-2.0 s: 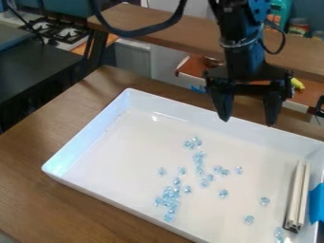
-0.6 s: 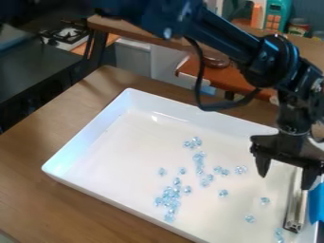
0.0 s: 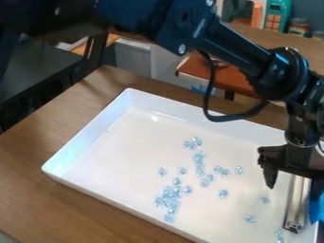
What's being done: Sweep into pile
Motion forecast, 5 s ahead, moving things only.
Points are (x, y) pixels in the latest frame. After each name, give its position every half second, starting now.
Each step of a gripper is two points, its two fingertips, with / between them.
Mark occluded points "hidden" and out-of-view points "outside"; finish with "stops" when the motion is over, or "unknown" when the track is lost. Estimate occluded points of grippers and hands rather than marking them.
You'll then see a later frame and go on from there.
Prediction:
silver metal bar: (297, 196) (292, 195) (267, 190) (220, 177) (203, 165) (213, 165) (290, 201) (312, 219) (319, 223) (305, 220) (297, 219)
blue beads: (197, 186) (197, 186) (197, 186) (193, 185) (190, 185) (188, 185) (188, 185) (188, 185) (191, 185) stops
black robot gripper: (271, 188)/(313, 200) (273, 193)/(305, 201) (255, 187)/(279, 192) (212, 174)/(231, 176) (196, 161)/(214, 164) (206, 159)/(225, 163) (281, 198)/(303, 200) (302, 212)/(320, 213) (309, 215)/(322, 217) (296, 214)/(317, 214) (288, 216)/(311, 217)

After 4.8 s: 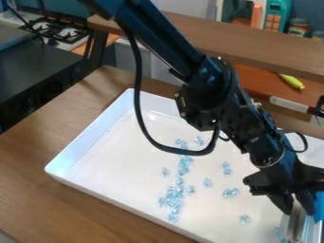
silver metal bar: (298, 217) (297, 223) (292, 232) (260, 223) (228, 214) (198, 202) (167, 191) (150, 181) (182, 177) (226, 181) (259, 182)
blue beads: (191, 185) (191, 185) (191, 185) (187, 185) (184, 184) (173, 181) (163, 177) (155, 175) stops
black robot gripper: (288, 214)/(311, 215) (287, 220)/(310, 221) (282, 231)/(305, 233) (251, 221)/(273, 223) (220, 211)/(240, 213) (190, 198)/(209, 201) (161, 186)/(179, 190) (144, 175)/(161, 179) (176, 170)/(195, 174) (219, 175)/(239, 177) (251, 179)/(271, 179)

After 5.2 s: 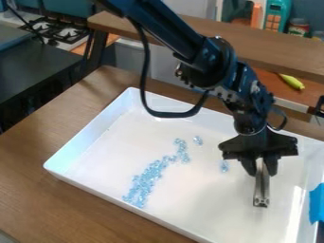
silver metal bar: (262, 178) (247, 165) (226, 159) (195, 160) (165, 162) (143, 162) (156, 160) (176, 168) (167, 174) (149, 169) (152, 169)
blue beads: (155, 175) (155, 175) (154, 175) (146, 176) (138, 178) (132, 179) (131, 179) (131, 179) (131, 178) (129, 178) (125, 178)
black robot gripper: (253, 176)/(273, 176) (239, 163)/(257, 162) (217, 158)/(234, 155) (186, 159)/(204, 156) (156, 160)/(173, 157) (134, 161)/(152, 158) (146, 158)/(165, 154) (167, 166)/(186, 164) (160, 171)/(178, 170) (141, 166)/(159, 165) (143, 165)/(161, 164)

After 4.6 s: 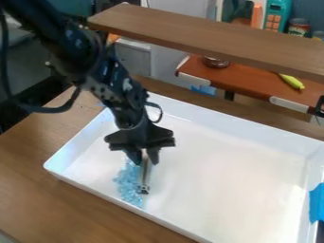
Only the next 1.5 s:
silver metal bar: (146, 168) (153, 169) (161, 170) (167, 170)
blue beads: (129, 178) (124, 178) (119, 177) (115, 177)
black robot gripper: (138, 165)/(155, 164) (145, 165)/(163, 164) (152, 165)/(170, 164) (158, 164)/(176, 163)

